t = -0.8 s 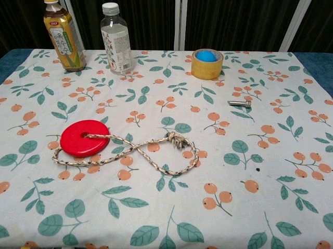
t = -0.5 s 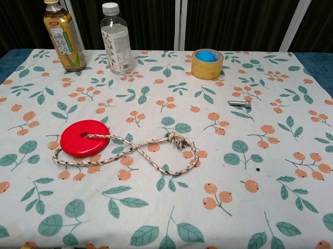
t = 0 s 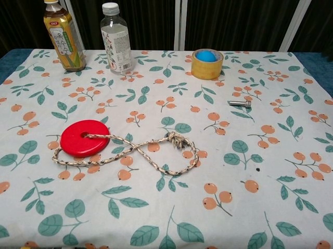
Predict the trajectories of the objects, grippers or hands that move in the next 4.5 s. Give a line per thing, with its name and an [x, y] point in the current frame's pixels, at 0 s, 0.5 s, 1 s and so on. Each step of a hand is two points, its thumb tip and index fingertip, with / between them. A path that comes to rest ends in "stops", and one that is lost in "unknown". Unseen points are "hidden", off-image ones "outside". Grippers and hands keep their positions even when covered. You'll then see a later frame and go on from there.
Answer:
silver metal bolt: [240, 104] [240, 104] [241, 105] [241, 106] [240, 105] [243, 104] [252, 102] [259, 98] [259, 99] [258, 102]
right robot hand: outside [246, 104]/[233, 87] [240, 109]/[232, 100] [237, 110]/[232, 105] [237, 108]/[232, 104] [243, 104]/[238, 100] [252, 102]/[247, 98] [259, 98]/[254, 94] [261, 98]/[256, 93] [263, 96]/[255, 90]

